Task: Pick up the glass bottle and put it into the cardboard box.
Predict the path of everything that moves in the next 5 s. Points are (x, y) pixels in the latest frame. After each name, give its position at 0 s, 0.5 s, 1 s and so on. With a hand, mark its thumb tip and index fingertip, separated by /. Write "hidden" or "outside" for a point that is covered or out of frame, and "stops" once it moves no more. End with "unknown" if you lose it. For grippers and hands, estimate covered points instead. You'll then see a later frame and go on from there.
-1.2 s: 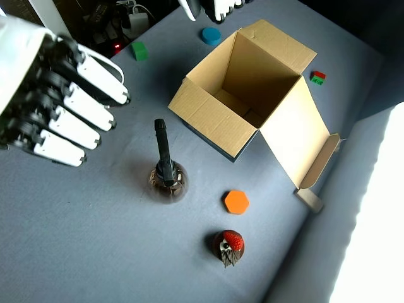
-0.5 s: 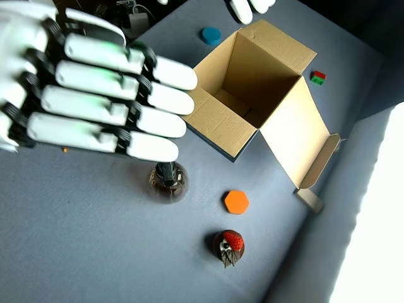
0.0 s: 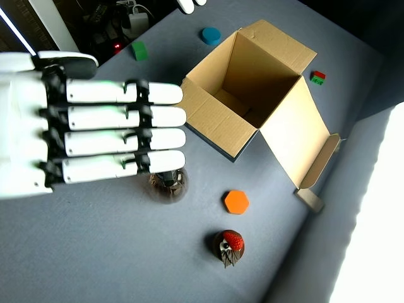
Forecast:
glass spray bottle with black nozzle: (167, 172) (167, 172) (167, 172) (167, 172) (167, 172) (167, 172) (167, 172) (163, 177) (153, 176) (175, 139) (207, 92)
left robot hand: (96, 66) (93, 121) (111, 164) (133, 169) (146, 171) (150, 171) (154, 172) (154, 175) (143, 169) (167, 121) (200, 63)
right robot hand: outside outside (99, 29)/(160, 54) (102, 51)/(160, 73) (112, 63)/(167, 84) (115, 69)/(168, 91) (117, 76)/(169, 98) (126, 78)/(176, 100) (133, 80)/(179, 99) stops

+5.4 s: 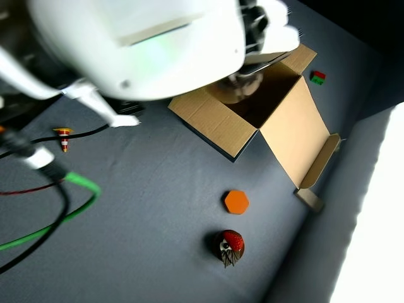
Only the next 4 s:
glass spray bottle with black nozzle: (232, 56) (261, 50) (252, 69) (245, 76) stops
left robot hand: (226, 16) (258, 14) (251, 36) (242, 46) (241, 40) (239, 34) (218, 32) (167, 37) (115, 42)
right robot hand: (134, 82)/(179, 99) (134, 82)/(179, 99) (134, 82)/(179, 99) (134, 83)/(179, 99) (134, 84)/(179, 99) (133, 84)/(178, 98) (130, 79)/(175, 94) (121, 65)/(167, 85) (113, 52)/(159, 75)

